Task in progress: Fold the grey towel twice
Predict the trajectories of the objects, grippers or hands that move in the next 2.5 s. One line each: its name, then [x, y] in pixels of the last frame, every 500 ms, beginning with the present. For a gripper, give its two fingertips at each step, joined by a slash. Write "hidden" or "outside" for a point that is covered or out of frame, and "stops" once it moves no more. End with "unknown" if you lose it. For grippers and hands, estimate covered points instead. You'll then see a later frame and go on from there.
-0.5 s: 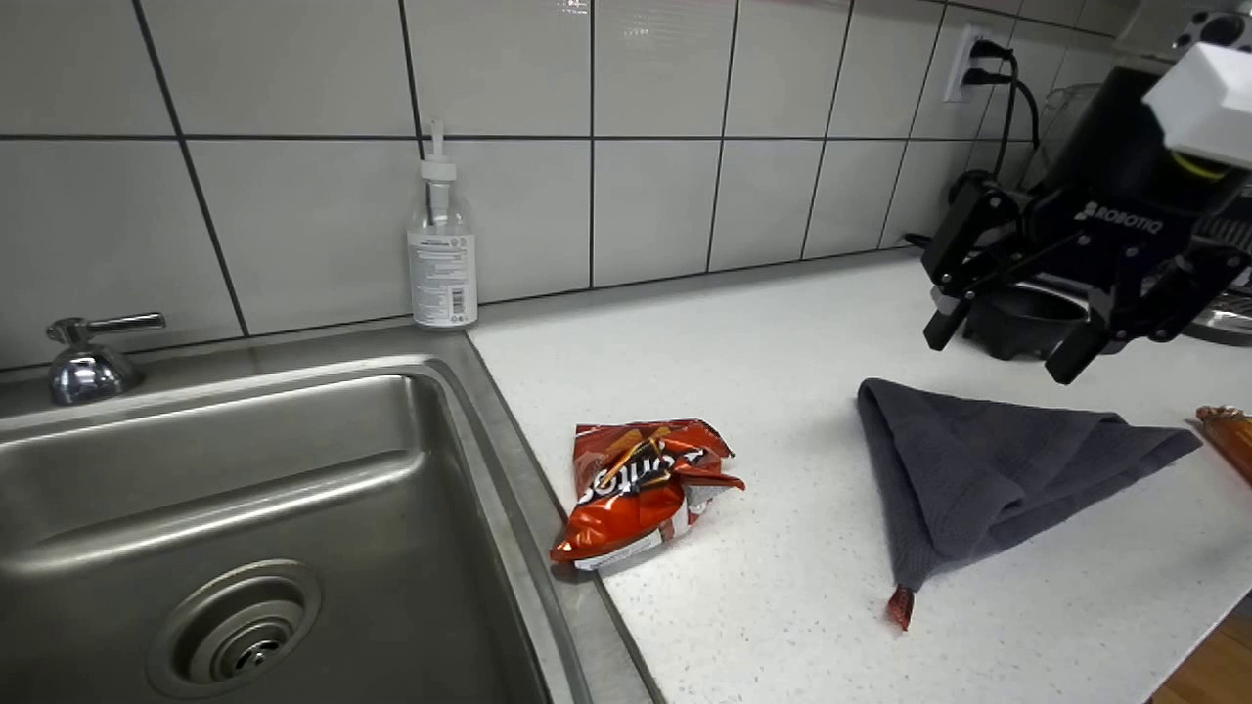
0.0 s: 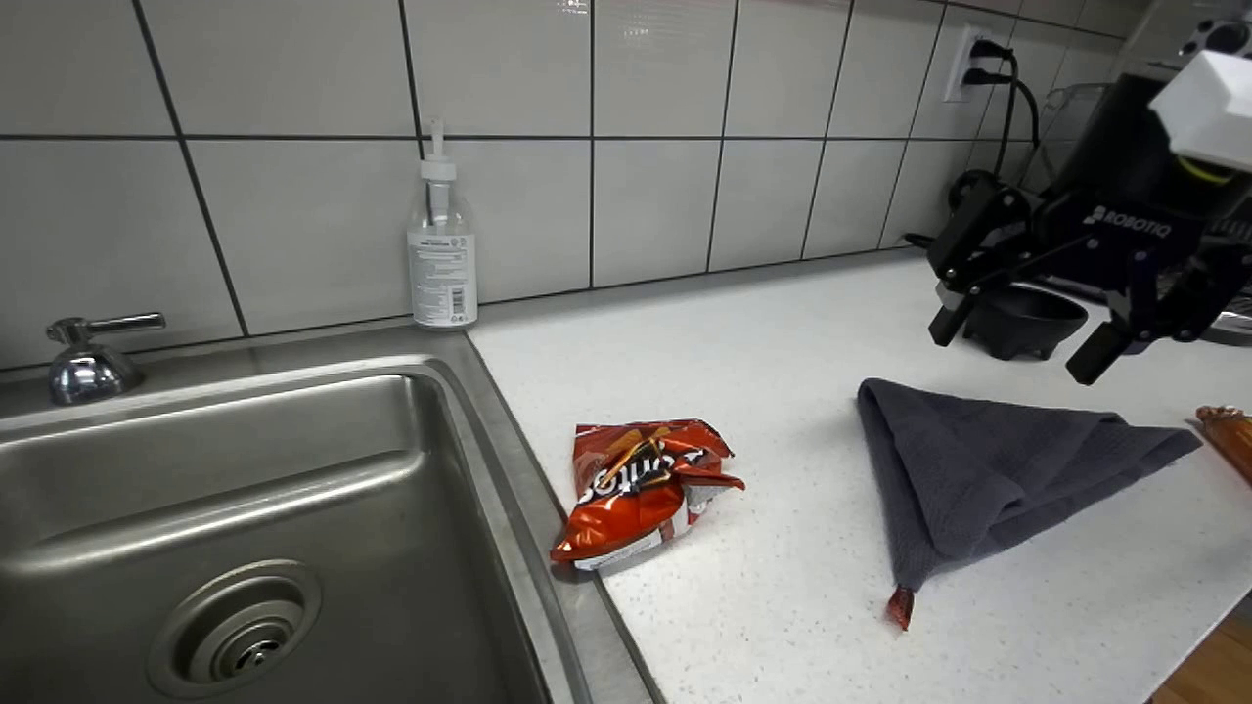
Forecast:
gripper: [1068, 371]/[942, 341] [1102, 375]/[977, 348] [1136, 364]/[1015, 343] [1187, 350]/[1070, 334] [1240, 337]/[1130, 326] outside/[1197, 307]

